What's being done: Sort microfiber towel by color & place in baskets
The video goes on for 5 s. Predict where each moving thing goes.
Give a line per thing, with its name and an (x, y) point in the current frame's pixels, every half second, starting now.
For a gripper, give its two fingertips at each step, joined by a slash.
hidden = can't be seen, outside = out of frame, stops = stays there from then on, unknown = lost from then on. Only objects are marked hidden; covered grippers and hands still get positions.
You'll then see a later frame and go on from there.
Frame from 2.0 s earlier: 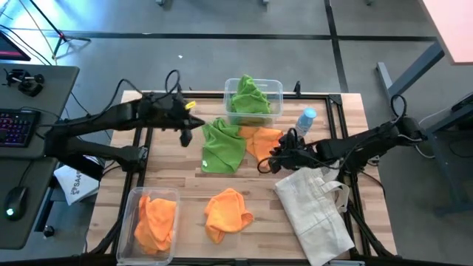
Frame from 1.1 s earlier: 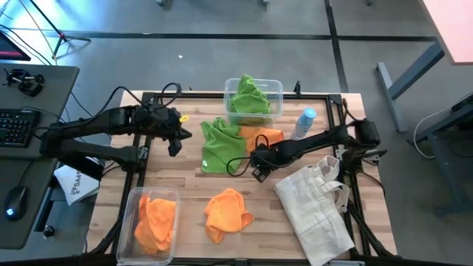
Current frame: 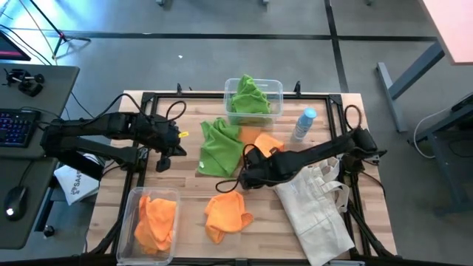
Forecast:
orange microfiber towel: (260, 145) (243, 157) (228, 167) (226, 164) (222, 158) (211, 150) (183, 160) (160, 186) (137, 212) (123, 229) (144, 218)
robot's left gripper: (186, 154)/(186, 154) (198, 155)/(197, 158) (212, 151)/(208, 162) (231, 154)/(228, 165) (229, 156)/(228, 156) (215, 147)/(215, 147) (182, 156)/(182, 156) (164, 189)/(164, 189) (129, 232)/(129, 232) (111, 240)/(111, 240) (137, 248)/(137, 248)
robot's right gripper: (252, 165)/(252, 165) (241, 148)/(241, 148) (222, 153)/(222, 153) (211, 145)/(211, 145) (221, 148)/(222, 145) (265, 145)/(269, 139) (274, 151)/(278, 146) (269, 177)/(272, 172) (264, 183)/(267, 178) (256, 182)/(259, 178) (255, 182)/(259, 178)

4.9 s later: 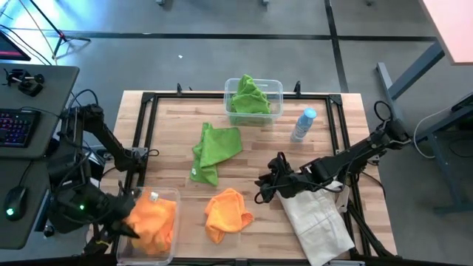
orange microfiber towel: (143, 219) (144, 213) (147, 213) (152, 220) stops
robot's left gripper: (140, 235)/(140, 235) (132, 256)/(132, 256) (143, 220)/(143, 220) (149, 222)/(149, 222) (159, 226)/(158, 227) (155, 218)/(154, 225) (141, 215)/(141, 221) (144, 209)/(145, 216) (148, 203)/(149, 209) (147, 215)/(146, 222) (148, 202)/(148, 209)

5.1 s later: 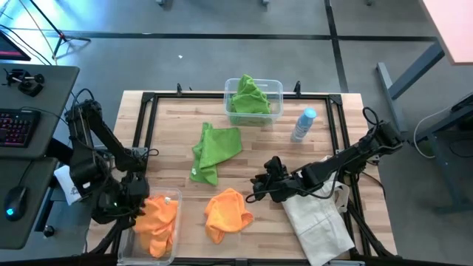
green microfiber towel: (215, 151) (215, 151) (215, 151) (215, 151) (215, 151) (215, 151) (215, 151) (215, 152) (222, 147) (236, 131) (251, 100)
robot's left gripper: (145, 206)/(145, 213) (150, 217)/(150, 224) (161, 225)/(160, 231) (152, 211)/(153, 218) (157, 198)/(158, 205) (168, 174)/(169, 180) (172, 166)/(175, 172) (182, 161)/(185, 166) (186, 154)/(188, 160) (188, 142)/(189, 149) (189, 143)/(190, 149)
robot's right gripper: (251, 180)/(255, 177) (251, 179)/(255, 177) (250, 180)/(254, 177) (249, 180)/(253, 177) (234, 171)/(237, 167) (221, 165)/(223, 160) (221, 165)/(221, 159) (222, 159)/(222, 155) (235, 153)/(235, 152) (239, 128)/(239, 128) (266, 78)/(266, 78)

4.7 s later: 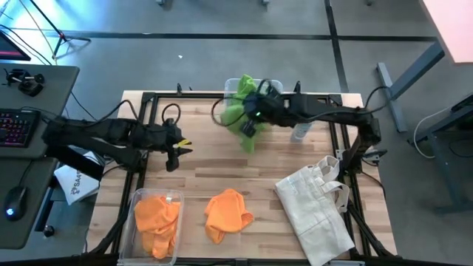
green microfiber towel: (242, 124) (257, 83) (249, 95) (249, 97) (249, 99) stops
robot's right gripper: (246, 111)/(246, 111) (269, 67)/(269, 67) (255, 76)/(255, 76) (250, 96)/(250, 96) (253, 109)/(253, 109) (251, 109)/(252, 109) (247, 95)/(252, 94) (245, 95)/(249, 94) (246, 99)/(249, 99) (253, 110)/(256, 109) (253, 104)/(256, 103)

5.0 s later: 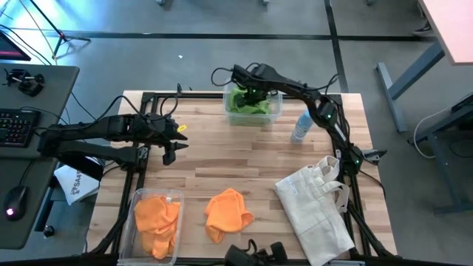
orange microfiber towel: (227, 214) (227, 214) (227, 214) (227, 214) (227, 214) (227, 214) (227, 214) (227, 215) (223, 201) (192, 205) (144, 224)
robot's left gripper: (187, 140)/(188, 145) (187, 139)/(188, 145) (189, 144)/(189, 150) (203, 169)/(203, 175) (210, 184)/(210, 190) (216, 196)/(216, 202) (232, 202)/(231, 208) (227, 207)/(226, 211) (224, 201)/(224, 202) (181, 192)/(181, 192) (125, 215)/(125, 215)
robot's right gripper: (253, 104)/(256, 103) (254, 99)/(257, 98) (251, 132)/(253, 130) (255, 174)/(256, 172) (256, 187)/(256, 187) (271, 184)/(271, 184) (273, 189)/(273, 188) (273, 188)/(273, 188) (273, 187)/(273, 187) stops

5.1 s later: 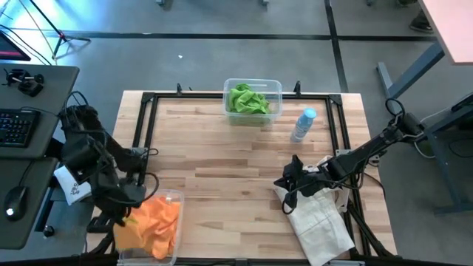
orange microfiber towel: (135, 228) (143, 226) (152, 224) stops
robot's left gripper: (124, 222)/(124, 222) (146, 228)/(146, 228) (154, 217)/(154, 217) (160, 224)/(160, 224) (160, 223)/(159, 226) (151, 218)/(150, 225) (169, 188)/(169, 193) (195, 165)/(195, 165) (186, 149)/(186, 149) (185, 152)/(185, 152) (185, 155)/(185, 155)
robot's right gripper: (274, 184)/(274, 184) (274, 179)/(274, 179) (274, 180)/(274, 180) (274, 180)/(274, 180) (274, 180)/(274, 180) (274, 180)/(274, 180) (274, 180)/(274, 180) (274, 174)/(274, 173) (273, 173)/(273, 173) (273, 170)/(273, 170) (273, 168)/(273, 168)

